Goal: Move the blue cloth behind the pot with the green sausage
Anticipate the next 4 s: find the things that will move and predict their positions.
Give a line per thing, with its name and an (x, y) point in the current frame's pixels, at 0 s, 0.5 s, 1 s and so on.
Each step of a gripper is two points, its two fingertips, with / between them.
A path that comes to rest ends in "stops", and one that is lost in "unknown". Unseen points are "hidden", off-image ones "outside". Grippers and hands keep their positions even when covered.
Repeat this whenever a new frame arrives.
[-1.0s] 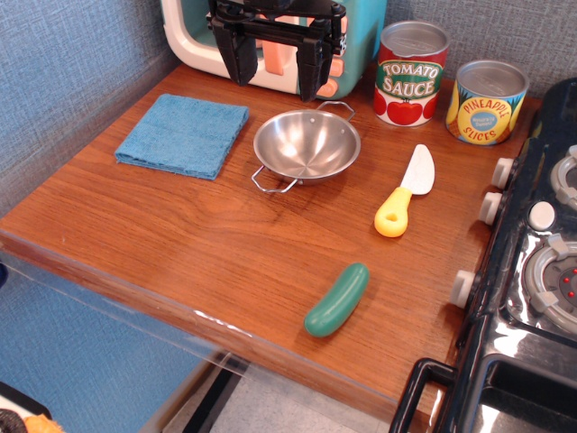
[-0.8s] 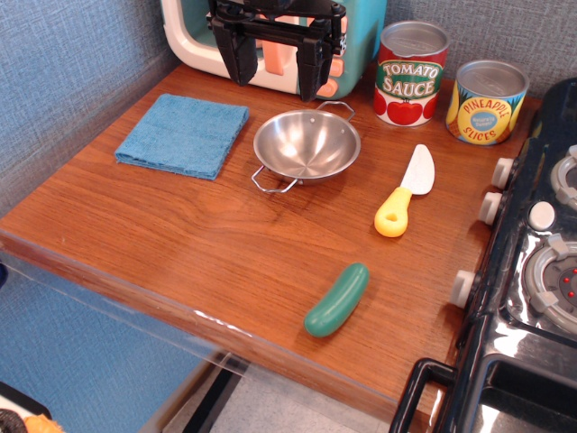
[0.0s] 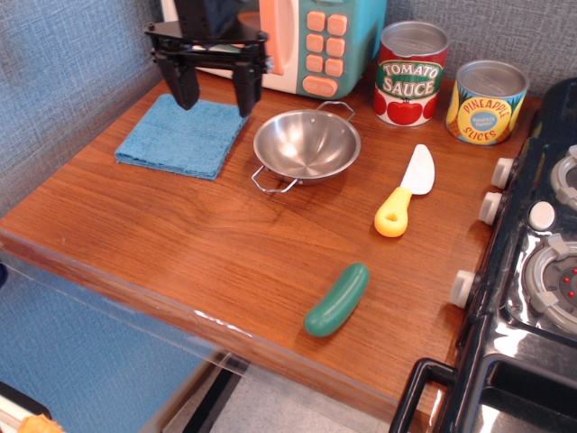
blue cloth: (184, 135) (184, 135) (184, 135) (184, 135) (184, 135) (183, 138) (159, 196) (152, 207) (149, 214)
black gripper: (187, 109)/(245, 116) (167, 113)/(217, 120) (170, 117)/(215, 124) (159, 115)/(204, 127) (177, 128)/(221, 141) (175, 132)/(220, 144) (153, 182)/(200, 197) (139, 174)/(188, 190) (122, 119)/(176, 138)

